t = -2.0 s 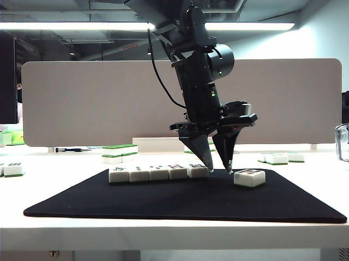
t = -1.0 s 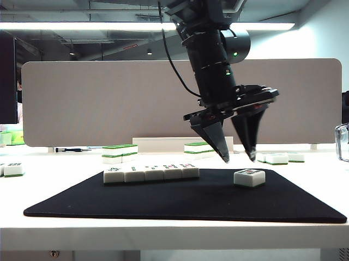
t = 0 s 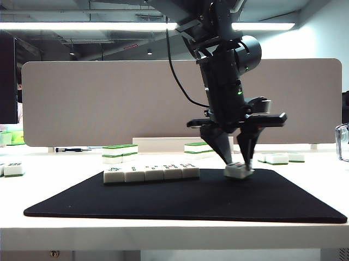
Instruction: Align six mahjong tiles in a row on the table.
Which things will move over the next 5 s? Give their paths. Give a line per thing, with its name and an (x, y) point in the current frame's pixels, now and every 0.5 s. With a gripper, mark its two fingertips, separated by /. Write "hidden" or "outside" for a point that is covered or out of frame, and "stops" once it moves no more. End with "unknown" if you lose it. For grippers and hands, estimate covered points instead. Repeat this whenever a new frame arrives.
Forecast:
white and green mahjong tile: (238, 171) (217, 170) (211, 170) (212, 171) (212, 171) (212, 171) (209, 171) (206, 171) (201, 170) stops
robot's left gripper: (235, 167)/(248, 169) (209, 166)/(221, 168) (207, 167)/(219, 169) (204, 158)/(227, 161) (232, 156)/(238, 157) (231, 165)/(237, 166) (224, 163)/(229, 164) (210, 164)/(216, 166) (211, 168)/(216, 170) (226, 150)/(232, 152) (171, 48)/(174, 47)

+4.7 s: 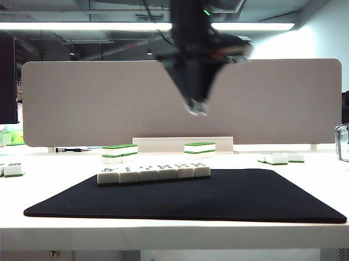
robot's left gripper: (193, 111)/(198, 112) (156, 18)/(157, 18) (73, 13)/(73, 12) outside outside outside outside outside outside outside outside

